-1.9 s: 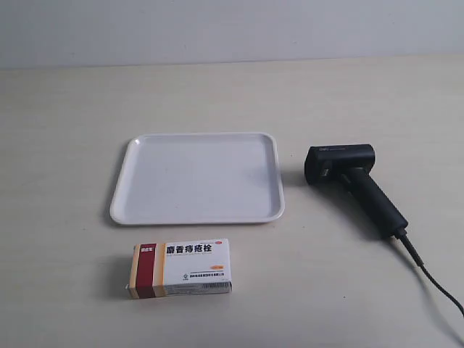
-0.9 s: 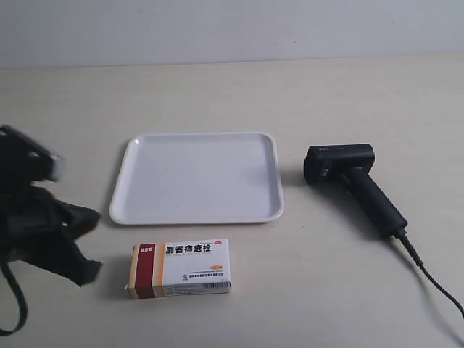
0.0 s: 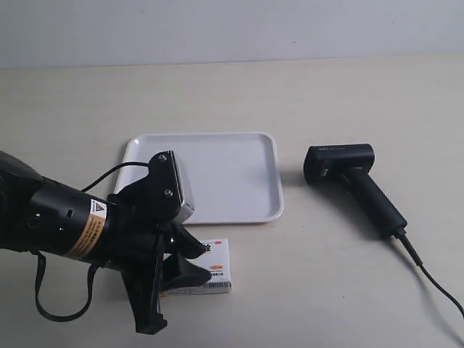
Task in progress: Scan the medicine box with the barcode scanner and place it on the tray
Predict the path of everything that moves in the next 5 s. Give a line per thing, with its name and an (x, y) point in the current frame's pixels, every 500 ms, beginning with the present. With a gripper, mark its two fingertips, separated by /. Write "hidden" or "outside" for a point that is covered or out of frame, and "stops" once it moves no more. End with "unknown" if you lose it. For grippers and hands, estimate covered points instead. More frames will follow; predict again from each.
white and red medicine box: (180, 268) (184, 272) (172, 201) (170, 168) (174, 161) (177, 155) (177, 156) (175, 162) (174, 168) stops
black barcode scanner: (356, 186) (356, 186) (356, 186) (357, 183) (359, 178) (363, 167) (371, 141) (362, 154) (353, 166) (349, 171) (349, 171)
robot's left gripper: (203, 253)/(209, 283) (194, 256)/(199, 301) (184, 178)/(192, 221) (175, 142)/(181, 180) (182, 142)/(187, 178) (181, 143)/(187, 179) (181, 143)/(187, 179) (177, 150)/(190, 177) (172, 152)/(198, 192) (167, 107)/(195, 148) (97, 89)/(98, 89)
robot's right gripper: outside outside outside (364, 170)/(414, 171) (330, 182)/(381, 170) (344, 164)/(378, 148) (344, 139)/(376, 117) (331, 157)/(363, 142) (329, 170)/(364, 158) (329, 153)/(375, 142) outside

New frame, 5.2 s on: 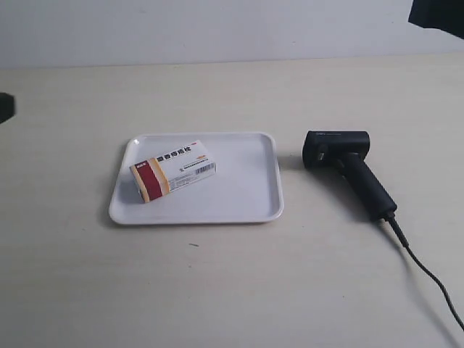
robot's left gripper: (16, 102)/(17, 102) outside outside outside outside stops

